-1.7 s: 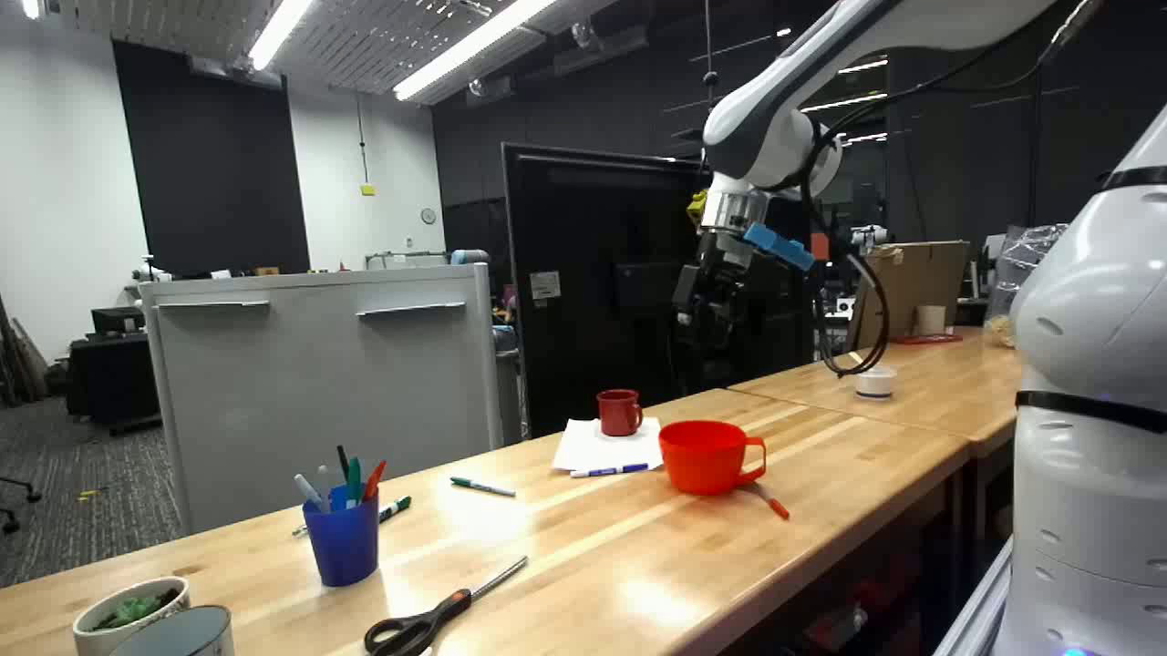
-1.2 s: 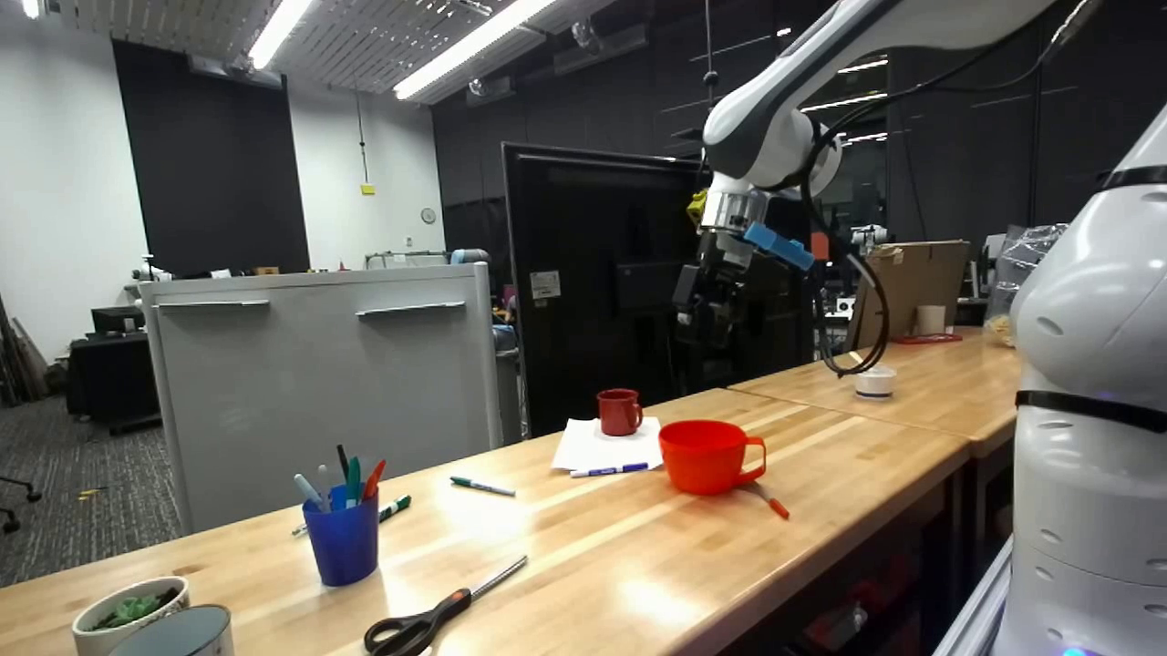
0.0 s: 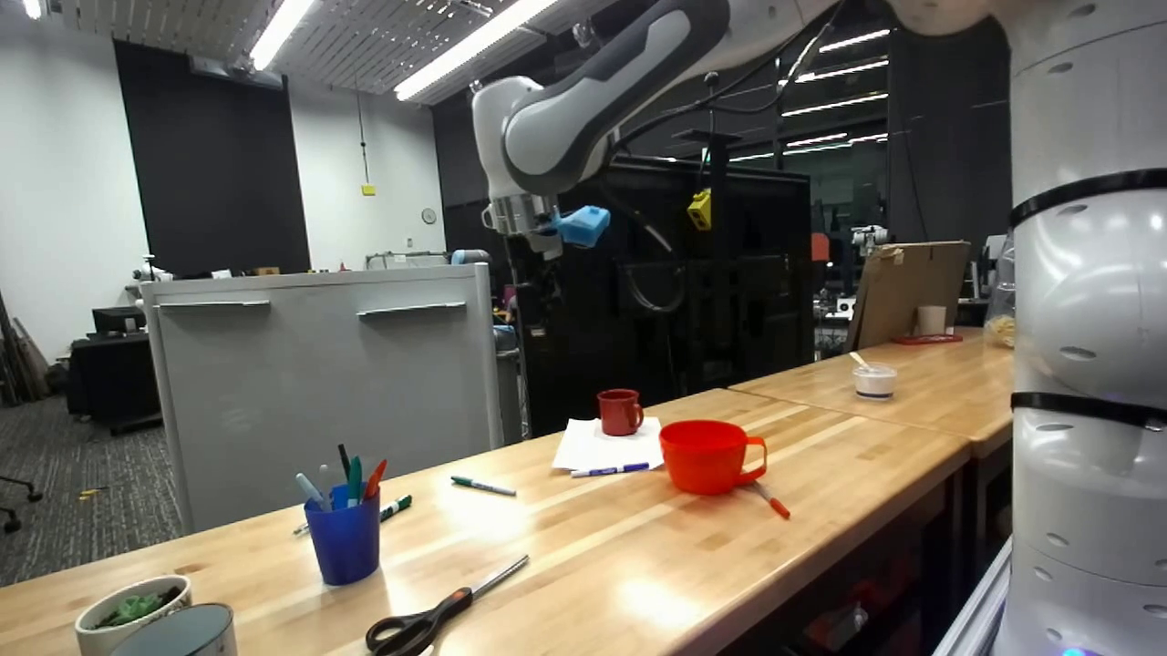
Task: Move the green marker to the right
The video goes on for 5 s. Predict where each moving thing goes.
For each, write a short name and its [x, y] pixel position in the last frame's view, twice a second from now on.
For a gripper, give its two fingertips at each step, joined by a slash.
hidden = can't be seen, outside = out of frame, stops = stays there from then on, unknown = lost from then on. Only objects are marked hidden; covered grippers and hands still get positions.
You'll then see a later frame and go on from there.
gripper: [561, 326]/[547, 350] [477, 340]/[457, 364] [462, 343]/[441, 367] [459, 364]/[448, 385] [441, 393]/[451, 409] [423, 422]/[453, 428] [414, 435]/[452, 435] [420, 453]/[457, 453] [417, 483]/[454, 483] [406, 480]/[445, 482] [402, 486]/[441, 488]

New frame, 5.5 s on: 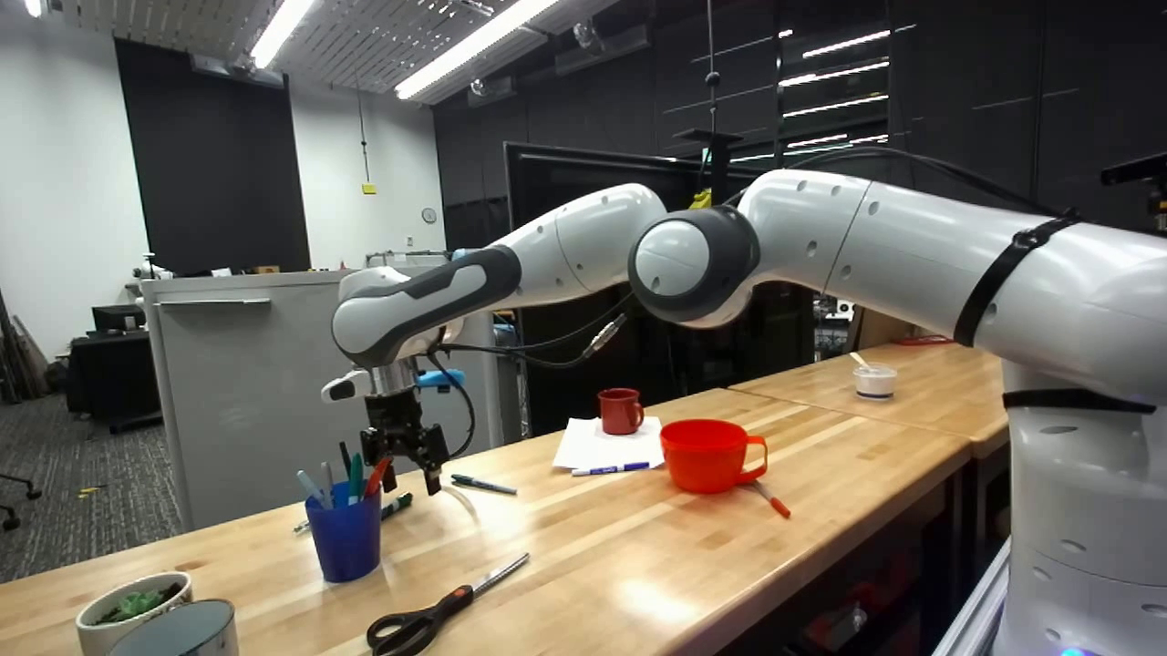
green marker with white barrel: [383, 514] [383, 514] [383, 515] [384, 514] [399, 482] [422, 430] [443, 385] [448, 381] [458, 377] [507, 334] [561, 320]
gripper: [393, 490]/[434, 493] [393, 502]/[435, 504] [396, 503]/[424, 505] [403, 504]/[412, 505] [414, 491]/[423, 492] [458, 412]/[464, 413] [482, 375]/[485, 376] [480, 378]/[483, 379] [492, 375]/[494, 376] [537, 337]/[536, 339] [587, 319]/[584, 321]

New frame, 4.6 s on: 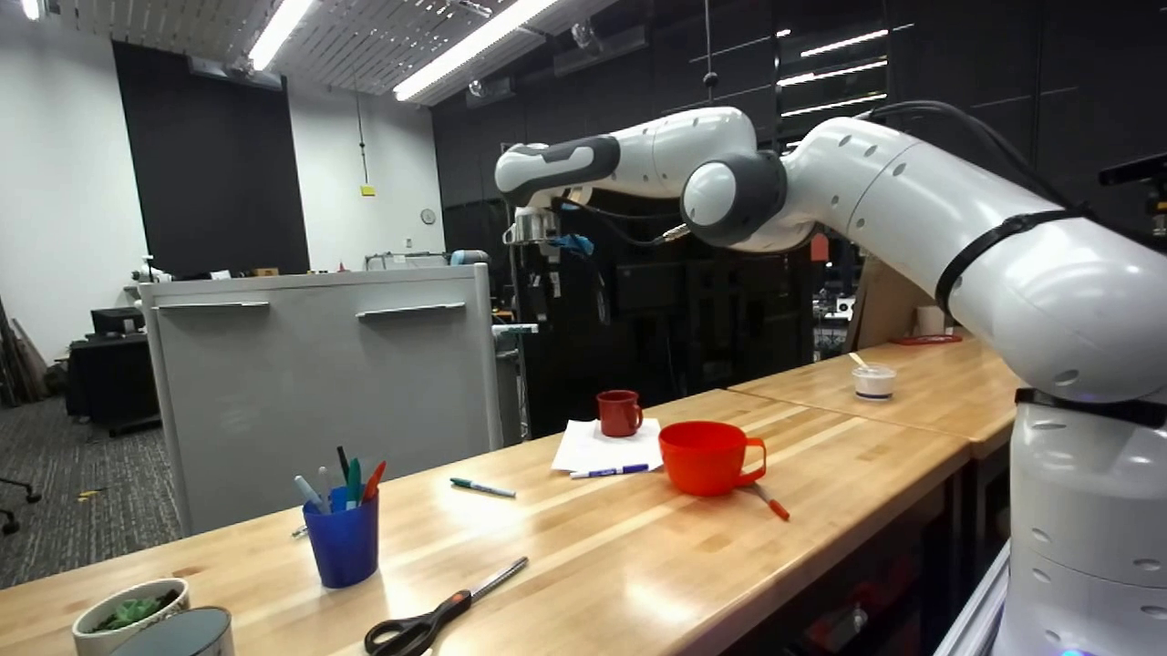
green marker with white barrel: [516, 328] [570, 319] [590, 322] [598, 324] [636, 340] [677, 355] [717, 370] [732, 395] [736, 413] stops
gripper: [547, 330]/[545, 331] [597, 319]/[594, 320] [618, 320]/[614, 322] [622, 324]/[617, 325] [655, 340]/[649, 343] [696, 367]/[688, 370] [738, 378]/[729, 381] [742, 410]/[733, 411] [742, 434]/[733, 434] [746, 432]/[728, 434] [743, 423]/[704, 426]

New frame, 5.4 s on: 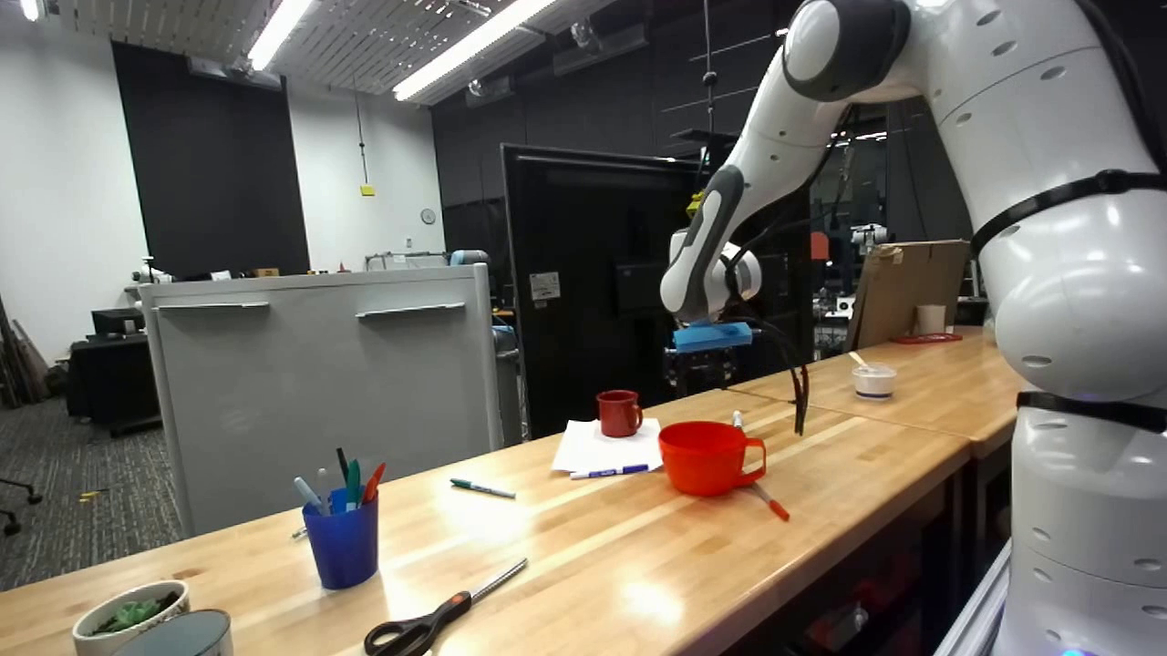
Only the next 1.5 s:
gripper: [721, 389]/[680, 394] [683, 320]/[646, 326] [652, 298]/[620, 296] [649, 302]/[619, 299]

